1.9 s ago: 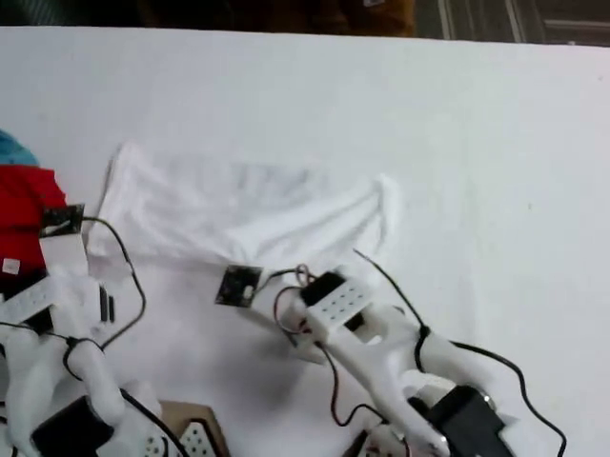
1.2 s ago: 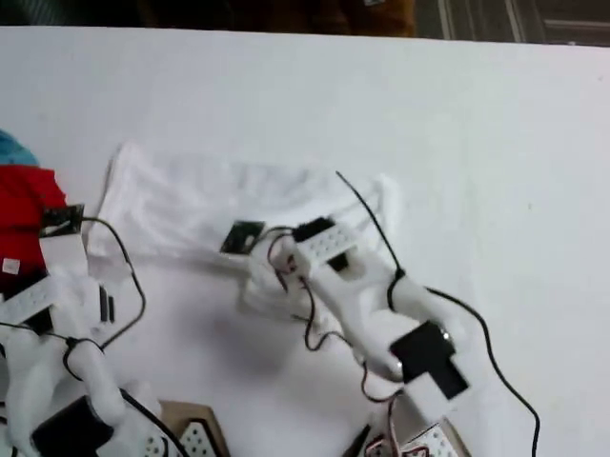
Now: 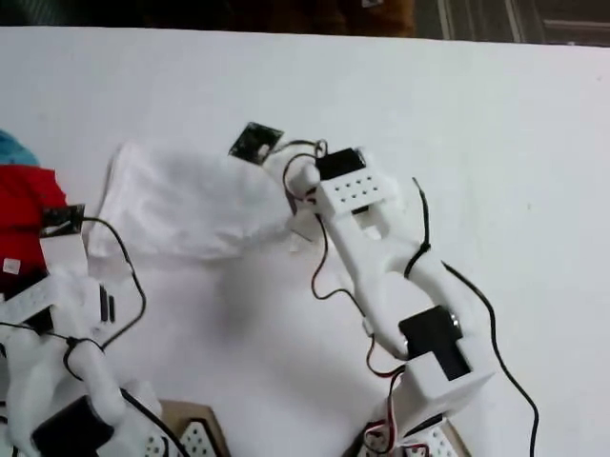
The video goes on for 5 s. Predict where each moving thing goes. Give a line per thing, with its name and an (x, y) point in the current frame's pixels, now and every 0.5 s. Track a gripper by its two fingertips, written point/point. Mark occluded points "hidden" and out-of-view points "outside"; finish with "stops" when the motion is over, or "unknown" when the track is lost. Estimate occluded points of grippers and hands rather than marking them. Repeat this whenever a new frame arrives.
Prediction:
left gripper: (112, 322)/(104, 321) (112, 322)/(104, 321) (112, 322)/(104, 321) (112, 322)/(104, 321) (112, 322)/(104, 321) (112, 322)/(104, 321) (112, 322)/(104, 321) (112, 322)/(104, 321) (105, 319)/(94, 312) (84, 267)/(63, 262) (107, 228)/(81, 222)
right gripper: (298, 203)/(306, 199) (289, 195)/(305, 189) (284, 189)/(305, 179) (322, 166)/(343, 156) (284, 198)/(305, 186) (247, 215)/(267, 202) (283, 179)/(303, 169) (314, 193)/(335, 185) (353, 185)/(376, 178) (381, 246)/(405, 240) (392, 272)/(416, 267)

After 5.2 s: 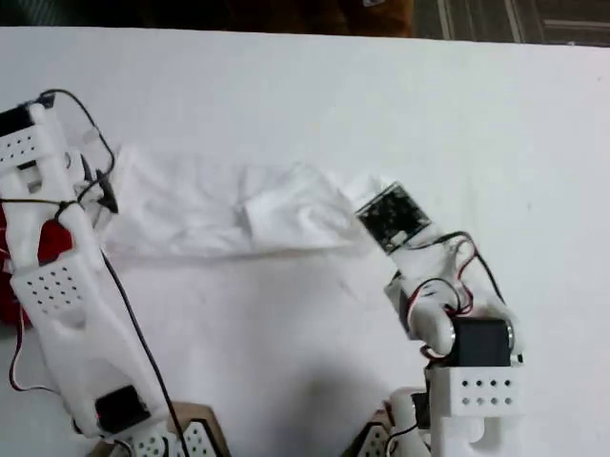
white cloth: (243, 206) (240, 208) (237, 210) (231, 211) (254, 207) (278, 206) (300, 209) stops
left gripper: (116, 212)/(88, 206) (113, 220)/(91, 215) (109, 228)/(95, 225) (100, 231)/(91, 230) (206, 204)/(197, 203) (298, 196)/(289, 194) (369, 216)/(361, 214) (377, 234)/(360, 223) (312, 239)/(288, 233) (246, 244)/(215, 243) (207, 248)/(172, 248)
right gripper: (396, 283)/(420, 278) (400, 280)/(424, 275) (404, 277)/(428, 272) (407, 274)/(431, 270) (427, 272)/(451, 270) (448, 274)/(472, 274) (470, 284)/(493, 286) (466, 299)/(489, 302) (426, 274)/(449, 273) (385, 248)/(409, 244) (357, 226)/(383, 218)

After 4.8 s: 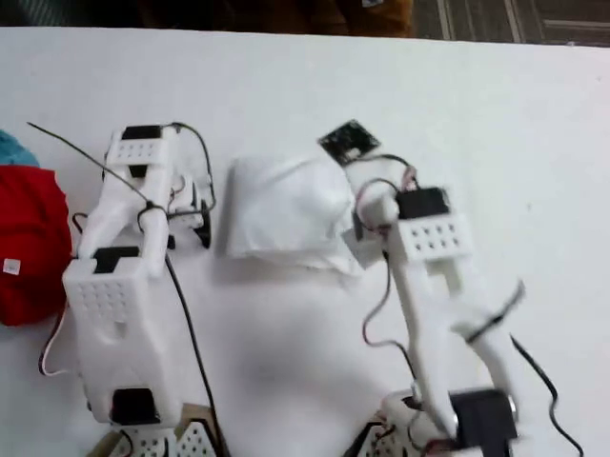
right gripper: (361, 233)/(385, 227) (351, 214)/(380, 206) (345, 207)/(377, 198) (347, 219)/(380, 209) (351, 228)/(384, 218) (364, 233)/(398, 225) (353, 233)/(387, 223) (347, 236)/(380, 225) (356, 248)/(381, 240) (366, 259)/(381, 255) (369, 262)/(383, 258)

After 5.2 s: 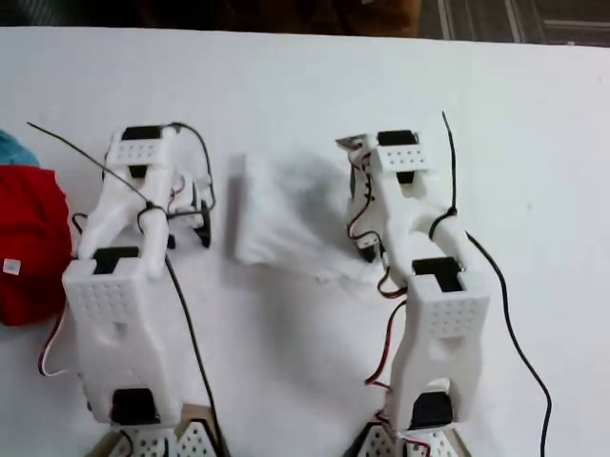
left gripper: (207, 248)/(172, 248) (207, 248)/(172, 248) (207, 248)/(172, 248) (205, 247)/(172, 248) (204, 233)/(182, 233) (233, 191)/(215, 191) (254, 214)/(241, 213) (245, 220)/(233, 218) (235, 231)/(225, 227) (230, 251)/(219, 246) (231, 252)/(219, 247)
right gripper: (370, 262)/(384, 258) (388, 258)/(428, 249) (398, 185)/(438, 183) (356, 165)/(381, 163) (369, 158)/(384, 156) (379, 169)/(399, 167) (376, 202)/(390, 198) (375, 210)/(388, 206) (377, 205)/(391, 201) (357, 231)/(371, 226) (356, 227)/(372, 221)

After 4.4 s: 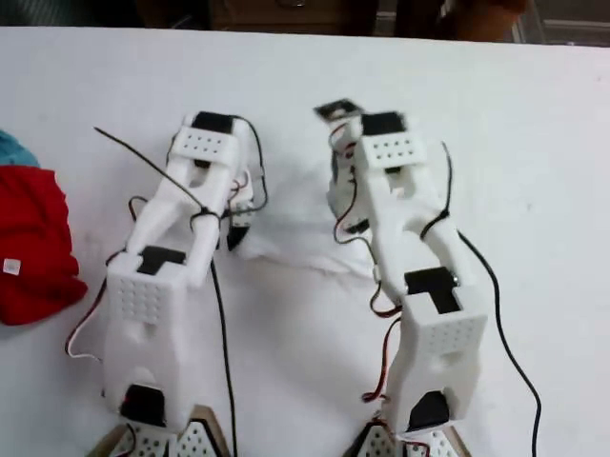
left gripper: (230, 250)/(219, 246) (231, 251)/(219, 247) (232, 252)/(219, 248) (229, 230)/(216, 227) (227, 207)/(213, 206) (224, 185)/(211, 186) (160, 223)/(142, 224) (109, 254)/(87, 254) stops
right gripper: (357, 232)/(371, 227) (356, 228)/(372, 222) (356, 223)/(373, 217) (366, 199)/(385, 194) (376, 175)/(397, 171) (386, 150)/(409, 149) (318, 200)/(341, 191) (262, 243)/(284, 229) (251, 259)/(271, 246) (244, 272)/(263, 259) (246, 274)/(264, 261)

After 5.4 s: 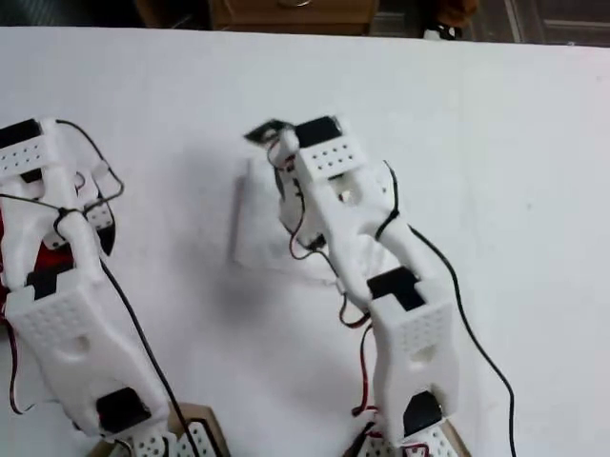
left gripper: (109, 255)/(87, 255) (109, 255)/(87, 255) (109, 255)/(87, 255) (129, 248)/(107, 248) (172, 234)/(150, 232) (153, 233)/(131, 232) (124, 239)/(103, 240) (122, 265)/(100, 266) (127, 279)/(105, 280) (151, 295)/(132, 295) (151, 295)/(132, 295)
right gripper: (315, 250)/(331, 242) (320, 268)/(334, 260) (329, 246)/(342, 240) (377, 239)/(391, 235) (377, 276)/(392, 270) (330, 212)/(345, 207) (279, 177)/(292, 171) (261, 162)/(275, 155) (367, 145)/(387, 142) (378, 213)/(397, 208) (364, 226)/(382, 220)

